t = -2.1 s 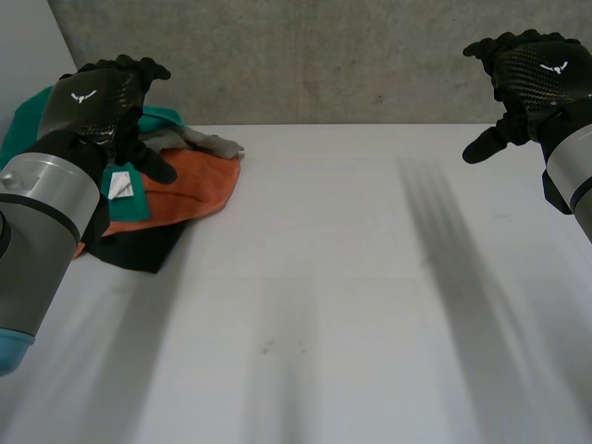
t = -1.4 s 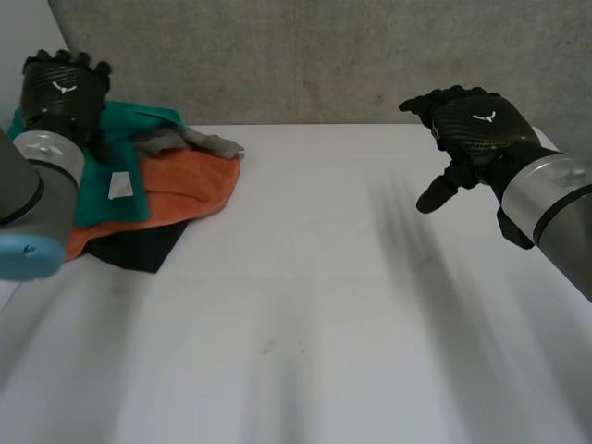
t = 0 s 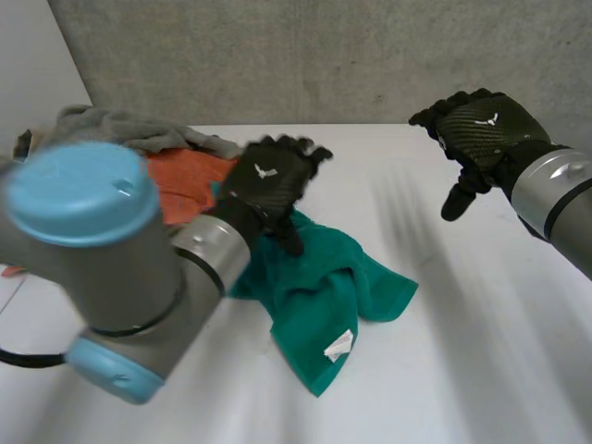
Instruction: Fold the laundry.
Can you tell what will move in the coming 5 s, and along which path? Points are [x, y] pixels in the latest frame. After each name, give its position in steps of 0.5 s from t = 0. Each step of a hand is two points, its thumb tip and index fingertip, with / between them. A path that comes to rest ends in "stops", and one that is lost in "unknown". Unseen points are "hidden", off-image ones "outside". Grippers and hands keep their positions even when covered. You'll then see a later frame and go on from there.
green towel: [310, 282] [310, 282] [303, 255] [295, 149] [311, 127] [347, 254] [347, 282] [345, 283] [344, 283] [341, 283] [357, 285]
left robot hand: [297, 251]/[328, 154] [229, 253]/[265, 186] [232, 217]/[251, 189] [208, 165]/[225, 130] outside [234, 218]/[256, 174] [251, 237]/[278, 162] [245, 281]/[266, 199] [239, 316]/[255, 230] [233, 316]/[243, 237] [219, 259]/[226, 222]
right robot hand: [448, 215]/[412, 121] [385, 277]/[370, 201] [395, 234]/[377, 201] [444, 157]/[416, 120] outside [474, 154]/[455, 108] [471, 195]/[448, 119] [461, 260]/[437, 202] [456, 307]/[432, 266] [475, 281]/[453, 248] [524, 250]/[498, 216]

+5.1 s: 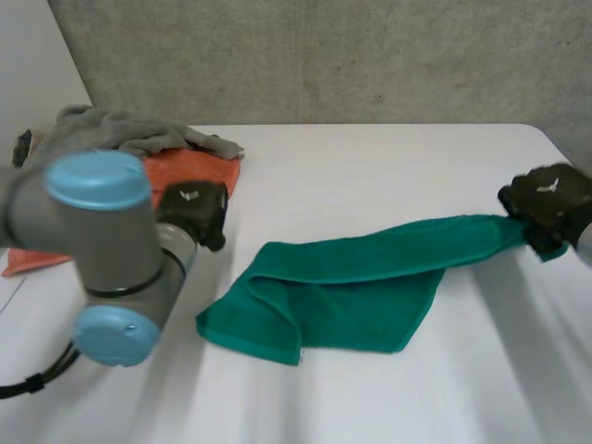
green towel: [361, 285] [370, 287] [384, 285] [367, 209] [349, 134] [339, 186] [347, 227] [351, 231] [359, 253] [363, 276] [364, 263]
left robot hand: [216, 245]/[222, 217] [247, 298]/[262, 239] [268, 279]/[278, 254] [243, 218]/[252, 192] [217, 157]/[227, 129] [208, 227]/[222, 197] [198, 284]/[216, 247] [194, 285]/[213, 249] [187, 295]/[208, 265] [192, 302]/[212, 271] [210, 267]/[229, 230]
right robot hand: [535, 243]/[508, 209] [542, 242]/[512, 208] [552, 247]/[527, 216] [543, 207]/[520, 173] [535, 166]/[513, 130] [520, 231]/[497, 199] [534, 264]/[512, 232] [537, 275]/[512, 242] [553, 298]/[520, 265] [563, 297]/[528, 259] [556, 275]/[524, 223]

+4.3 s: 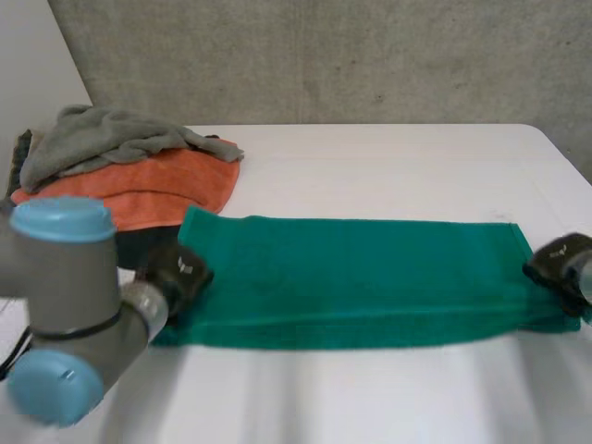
green towel: [363, 281] [364, 268] [365, 255] [363, 249] [363, 248] [370, 206] [370, 81] [374, 196] [375, 233] [372, 232] [368, 231]
left robot hand: [185, 316]/[205, 287] [203, 281]/[222, 246] [221, 245]/[239, 206] [239, 225]/[257, 184] [240, 222]/[255, 193] [212, 196]/[228, 168] outside [207, 246]/[224, 213] [204, 236]/[222, 202] [199, 239]/[217, 205] [193, 245]/[211, 212]
right robot hand: [566, 306]/[529, 274] [559, 284]/[526, 238] [551, 262]/[522, 201] [531, 239]/[504, 178] [528, 238]/[506, 199] [569, 218]/[546, 185] outside [516, 290]/[489, 252] [523, 327]/[486, 275] [530, 328]/[494, 280] [537, 318]/[505, 279]

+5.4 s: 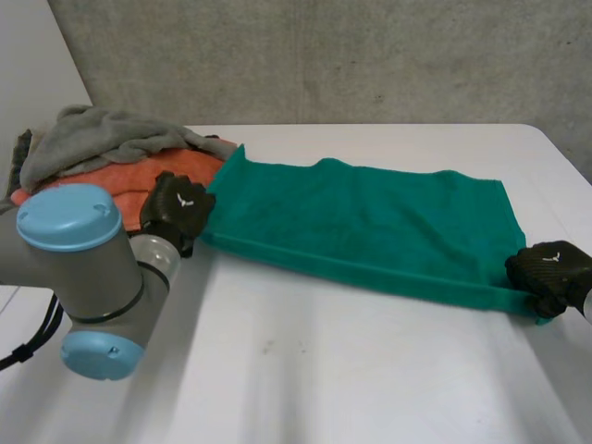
green towel: [365, 229] [364, 238] [363, 247] [367, 254] [387, 256] [408, 258] [388, 263] [356, 268] [357, 271] [357, 271] [339, 272]
left robot hand: [189, 251]/[207, 217] [212, 232]/[229, 195] [236, 212]/[251, 172] [250, 199]/[263, 152] [224, 207]/[238, 142] [197, 216]/[213, 132] [191, 227]/[209, 136] [199, 237]/[218, 145] [210, 232]/[231, 139] [224, 221]/[243, 126] [235, 223]/[253, 128]
right robot hand: [542, 310]/[513, 277] [539, 267]/[514, 222] [535, 225]/[515, 166] [528, 192]/[509, 125] [503, 198]/[479, 143] [479, 204]/[449, 161] [436, 242]/[399, 188] [406, 270]/[369, 212] [394, 256]/[361, 202] [367, 257]/[331, 177] [359, 260]/[326, 179]

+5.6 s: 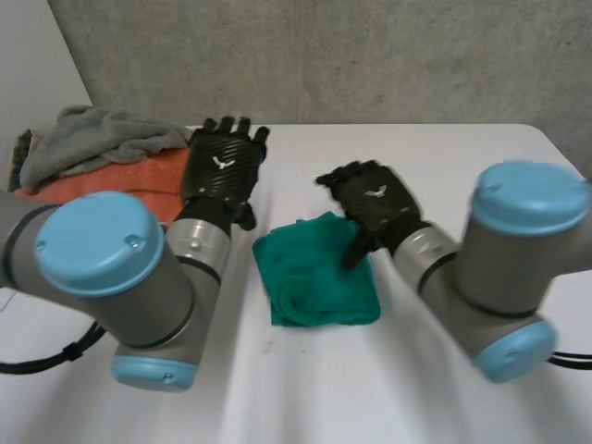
green towel: [317, 273] [319, 276] [317, 274] [316, 264] [406, 230] [519, 189] [547, 185] [553, 190] stops
gray towel: [120, 143] [120, 143] [120, 143] [120, 143] [120, 143] [120, 143] [120, 143] [133, 150] [195, 185] [258, 220] [340, 291]
left robot hand: [248, 225]/[264, 130] [270, 304]/[281, 224] [279, 266]/[304, 177] [287, 271]/[320, 182] [296, 272]/[332, 182] [305, 271]/[343, 181] [273, 216]/[298, 119] [242, 163]/[253, 66] [255, 173]/[267, 104] [268, 183]/[281, 142] [243, 264]/[268, 184]
right robot hand: [349, 264]/[319, 180] [359, 291]/[340, 224] [382, 285]/[367, 217] [365, 278]/[351, 235] [441, 245]/[435, 198] [541, 206]/[545, 147] [549, 157]/[549, 81] [534, 126]/[524, 35] [510, 173]/[492, 83] [486, 220]/[460, 131] [471, 248]/[430, 168]

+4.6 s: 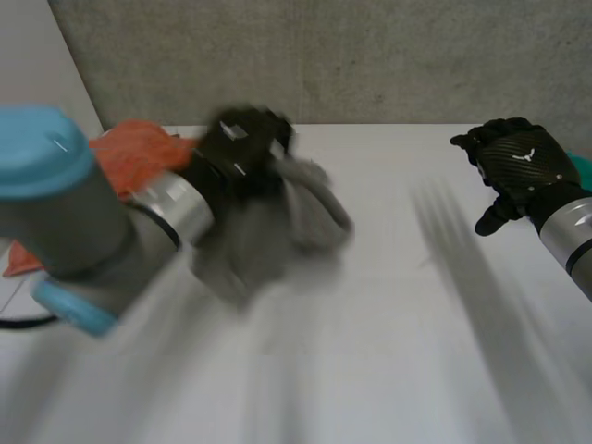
gray towel: [270, 227] [357, 307] [357, 307] [353, 243] [322, 107] [348, 260] [338, 268] [328, 275] [317, 275] [314, 266] [326, 249]
left robot hand: [270, 185]/[284, 150] [237, 284]/[264, 192] [280, 391]/[297, 316] [274, 277]/[285, 242] [253, 168]/[265, 132] [257, 316]/[276, 283] [256, 275]/[276, 240] [255, 234]/[276, 197] [237, 216]/[258, 178] [206, 216]/[227, 176] [172, 221]/[193, 176]
right robot hand: [481, 229]/[453, 141] [469, 253]/[425, 175] [398, 267]/[332, 221] [381, 219]/[350, 194] [417, 164]/[395, 127] [413, 298]/[380, 260] [413, 290]/[373, 233] [413, 282]/[365, 205] [453, 296]/[407, 223] [514, 286]/[474, 231] [565, 219]/[527, 179]

